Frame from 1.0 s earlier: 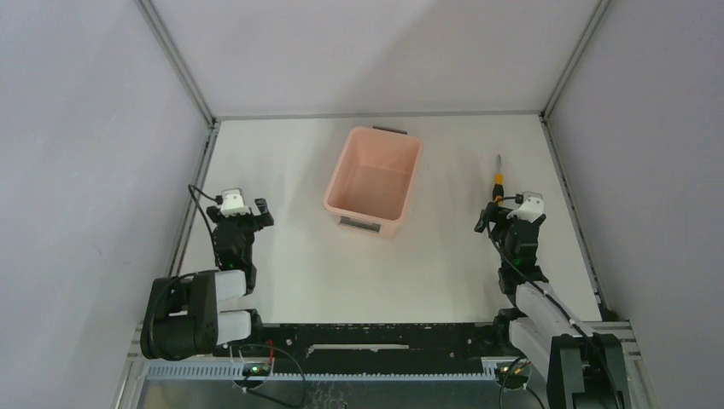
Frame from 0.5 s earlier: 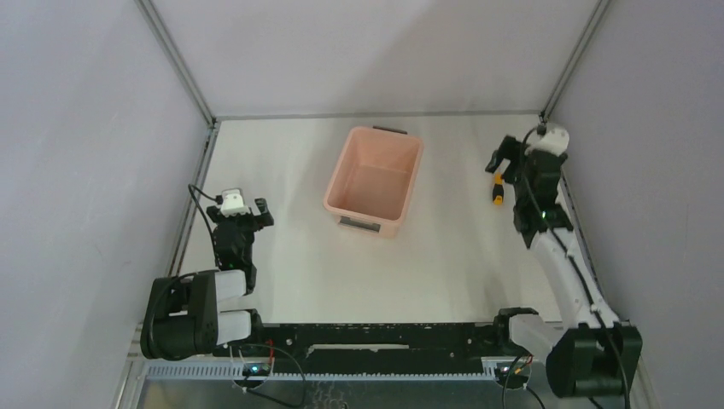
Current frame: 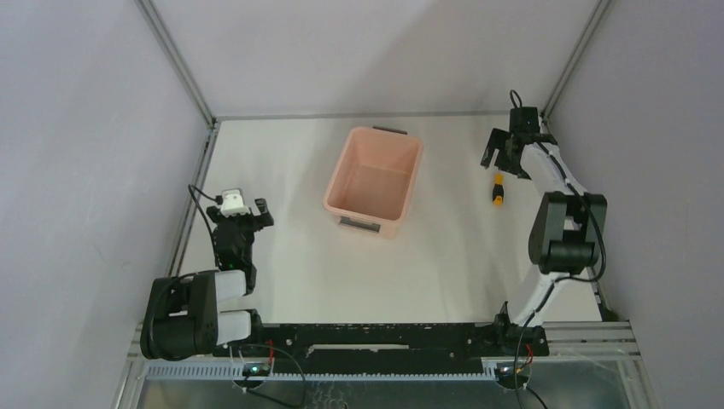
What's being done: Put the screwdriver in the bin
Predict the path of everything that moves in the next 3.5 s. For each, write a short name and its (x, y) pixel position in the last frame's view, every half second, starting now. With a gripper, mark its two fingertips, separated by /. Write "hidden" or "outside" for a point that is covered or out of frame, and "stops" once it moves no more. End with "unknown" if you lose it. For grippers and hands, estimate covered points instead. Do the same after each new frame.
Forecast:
screwdriver with yellow and black handle: (498, 181) (498, 181) (499, 153) (433, 153) (380, 176) (375, 194) stops
right gripper: (484, 166)/(525, 177) (488, 189)/(507, 193) (492, 165)/(506, 167) (429, 167)/(441, 167) (377, 191)/(388, 190) (369, 204)/(387, 203) (385, 188)/(421, 189) (459, 172)/(500, 181)

